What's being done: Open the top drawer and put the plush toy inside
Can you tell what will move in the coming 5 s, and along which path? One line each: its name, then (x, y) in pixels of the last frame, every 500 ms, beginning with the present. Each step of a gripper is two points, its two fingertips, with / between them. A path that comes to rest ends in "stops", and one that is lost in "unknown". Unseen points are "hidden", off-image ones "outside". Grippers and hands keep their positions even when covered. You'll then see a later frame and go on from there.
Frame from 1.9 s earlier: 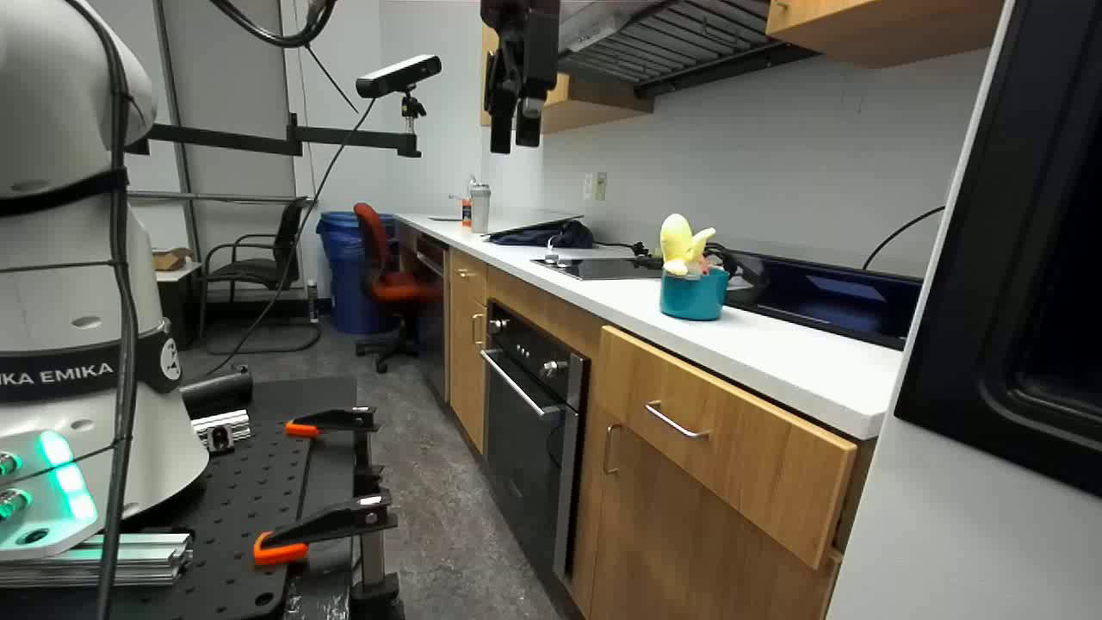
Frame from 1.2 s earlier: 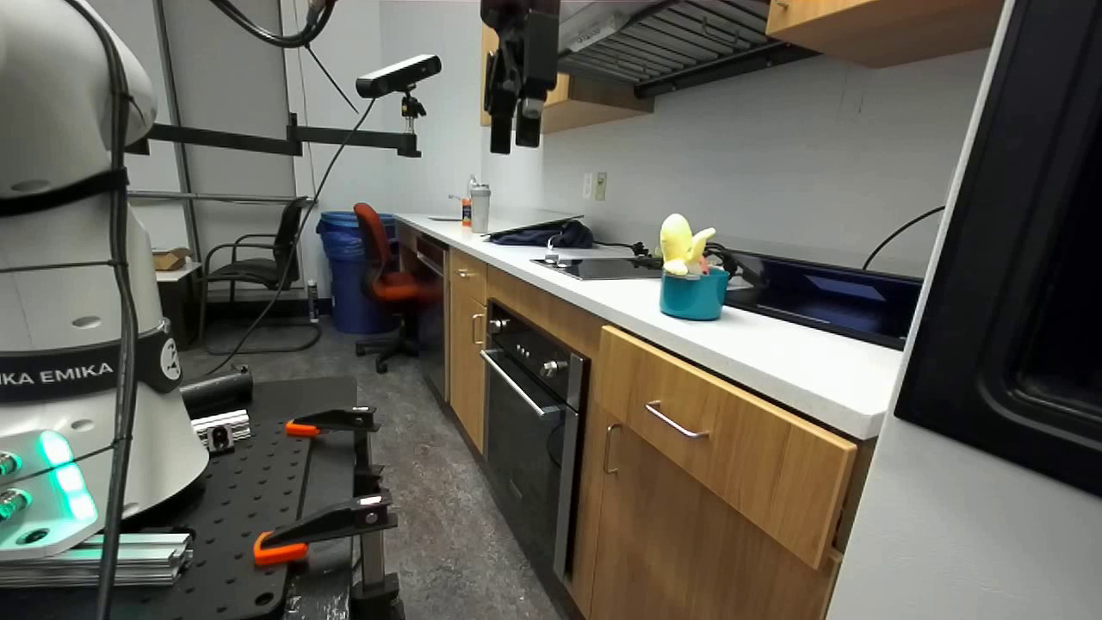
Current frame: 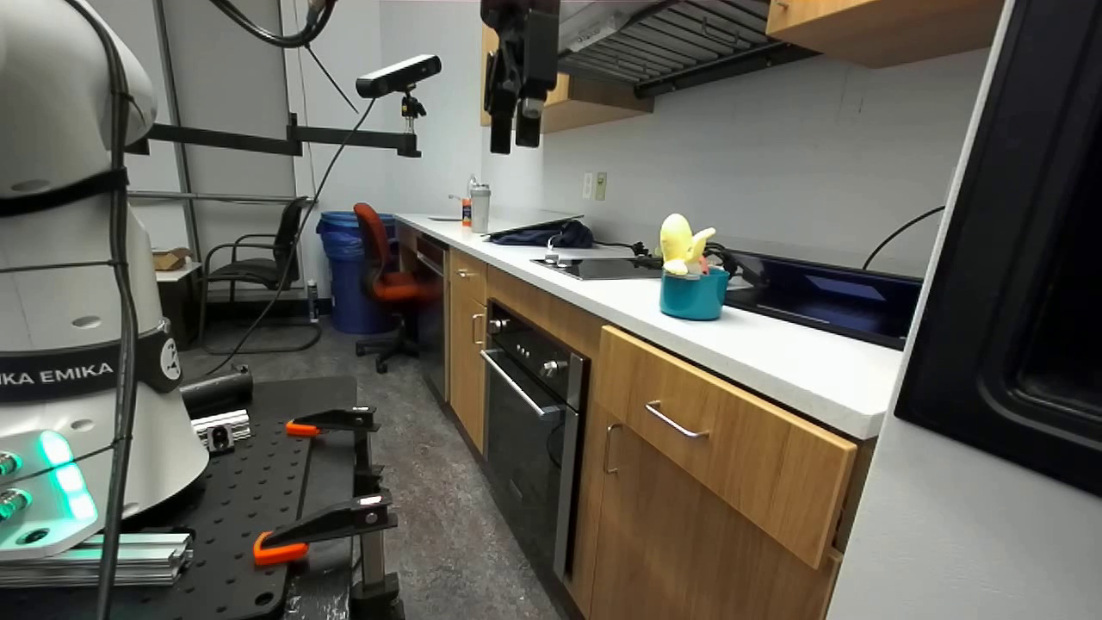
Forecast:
gripper: (528, 145)/(503, 154) (528, 145)/(503, 154) (527, 145)/(503, 154) (540, 141)/(515, 151) (540, 143)/(516, 152) (576, 170)/(549, 174) (594, 206)/(565, 205) (614, 243)/(592, 237) (618, 301)/(612, 295) (628, 331)/(628, 331) (637, 349)/(637, 348)

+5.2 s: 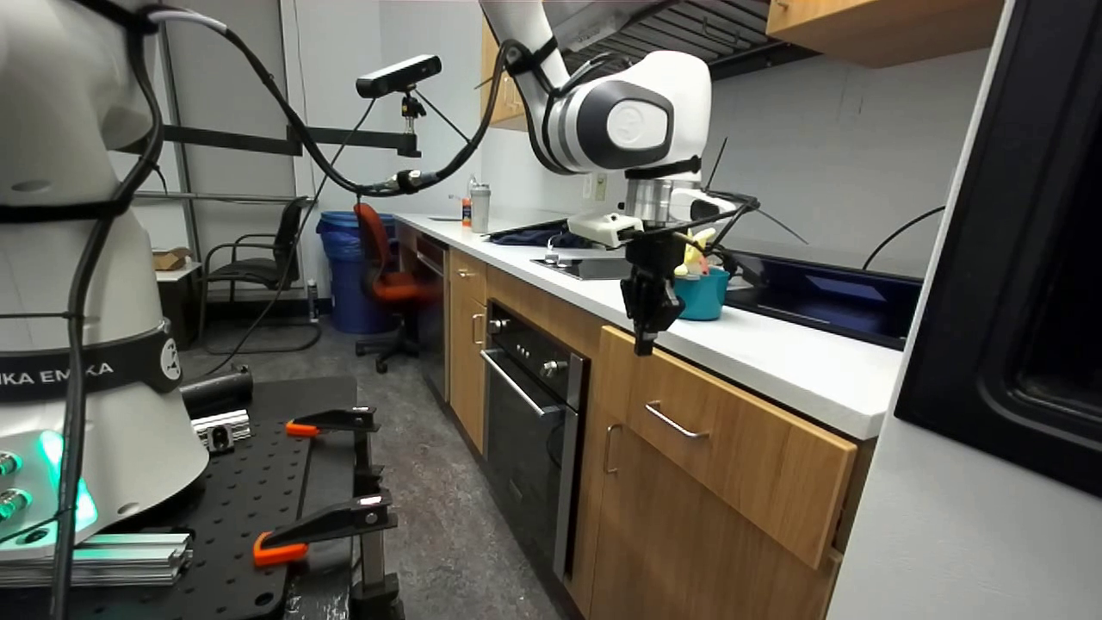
gripper: (645, 354)/(644, 354) (662, 377)/(662, 377) (675, 399)/(675, 399) (682, 413)/(682, 413) (691, 420)/(691, 420) (694, 421)/(694, 421) (687, 435)/(687, 435) (679, 441)/(679, 441) (682, 369)/(682, 368) (695, 322)/(695, 322) (697, 330)/(696, 329)

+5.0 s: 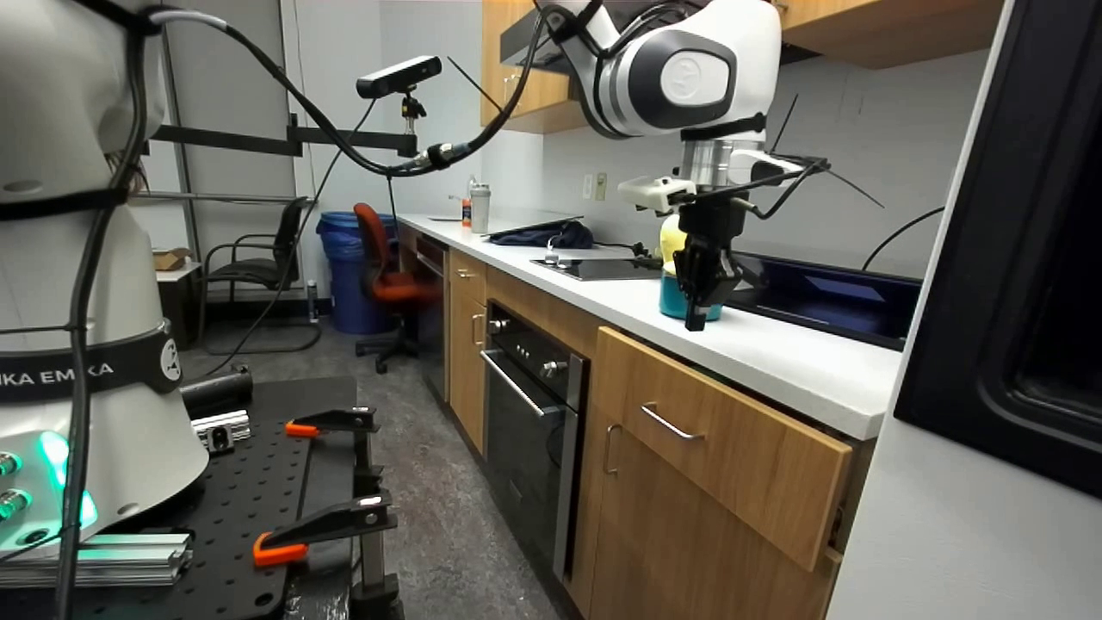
wooden drawer with metal handle: (718, 436) (718, 436) (718, 436) (718, 436) (718, 436) (716, 437) (708, 441) (700, 445) (693, 450) stops
red checkered basket of toy fruit: hidden hidden hidden hidden hidden hidden (742, 406) (732, 408) (721, 410) stops
gripper: (697, 330)/(696, 329) (703, 344)/(702, 344) (704, 360)/(703, 360) (705, 371)/(704, 371) (714, 378)/(713, 378) (716, 383)/(716, 383) (700, 387)/(699, 387) (665, 394)/(665, 394) (634, 377)/(634, 376) (640, 322)/(639, 322) (649, 321)/(649, 321)

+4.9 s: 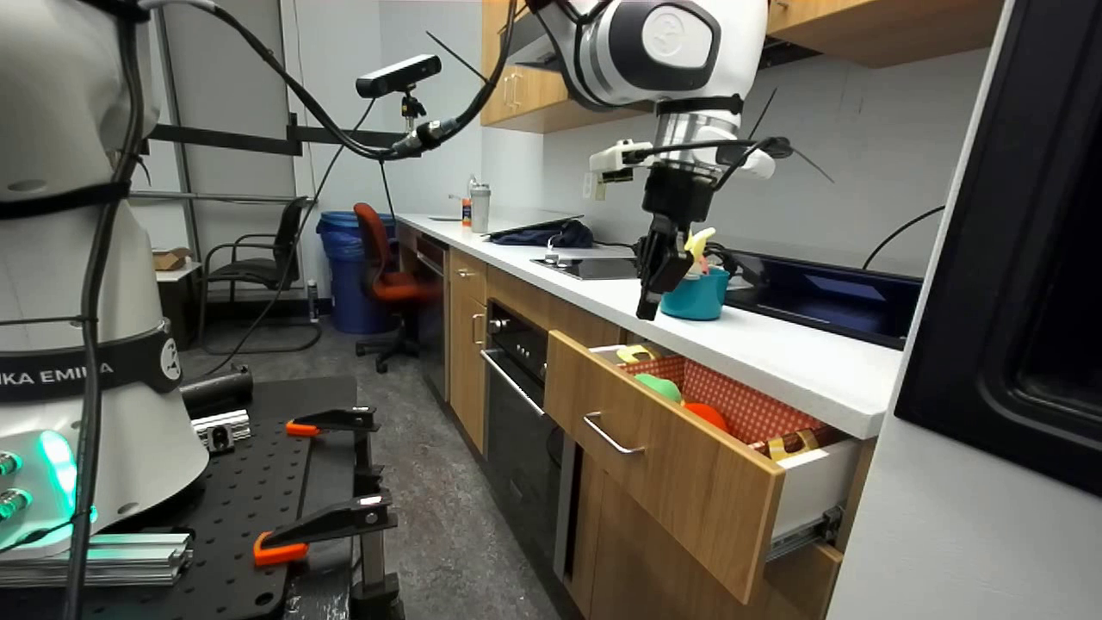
wooden drawer with metal handle: (687, 453) (687, 453) (687, 453) (687, 453) (687, 453) (681, 456) (656, 465) (637, 472) stops
red checkered basket of toy fruit: (713, 412) (713, 412) (713, 412) (713, 412) (713, 412) (703, 413) (660, 424) (619, 433) stops
gripper: (646, 319)/(646, 319) (669, 343)/(669, 343) (669, 377)/(669, 376) (663, 398)/(663, 398) (663, 404)/(663, 403) (644, 404)/(644, 404) (586, 416)/(586, 415) (538, 425)/(538, 425) (543, 425)/(543, 425) (618, 357)/(618, 357) (671, 271)/(670, 271)

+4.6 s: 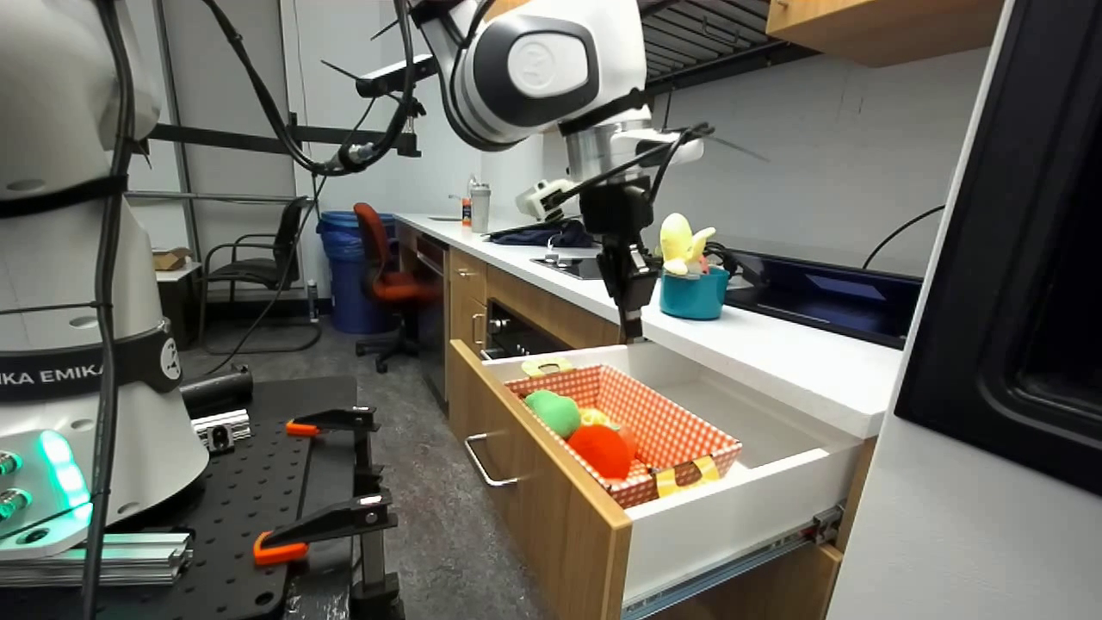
yellow plush banana: (684, 250) (684, 250) (684, 250) (684, 250) (684, 250) (684, 250) (685, 251) (687, 253) (687, 246) (679, 222) (665, 212)
gripper: (633, 337)/(633, 337) (675, 261)/(674, 260) (690, 257)/(671, 253) (714, 235)/(675, 229) (705, 219)/(666, 215) (699, 221)/(660, 217) (700, 241)/(663, 235) (698, 251)/(682, 248) (695, 242)/(689, 241) (688, 210)/(682, 210) (673, 199)/(667, 199)

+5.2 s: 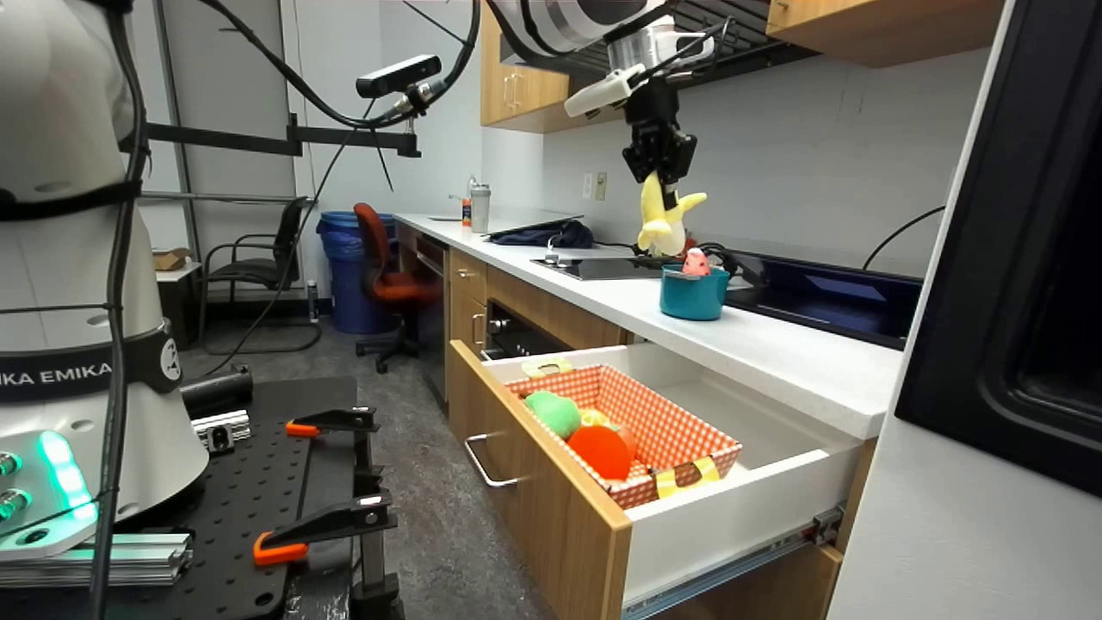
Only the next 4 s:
yellow plush banana: (663, 219) (654, 247) (640, 269) (622, 327) (621, 403) (634, 425) (646, 447) stops
gripper: (672, 207)/(666, 207) (672, 233)/(666, 233) (647, 261)/(641, 260) (637, 267)/(625, 265) (646, 250)/(619, 249) (648, 239)/(620, 239) (653, 210)/(624, 214) (656, 176)/(626, 184) (643, 166)/(616, 174)

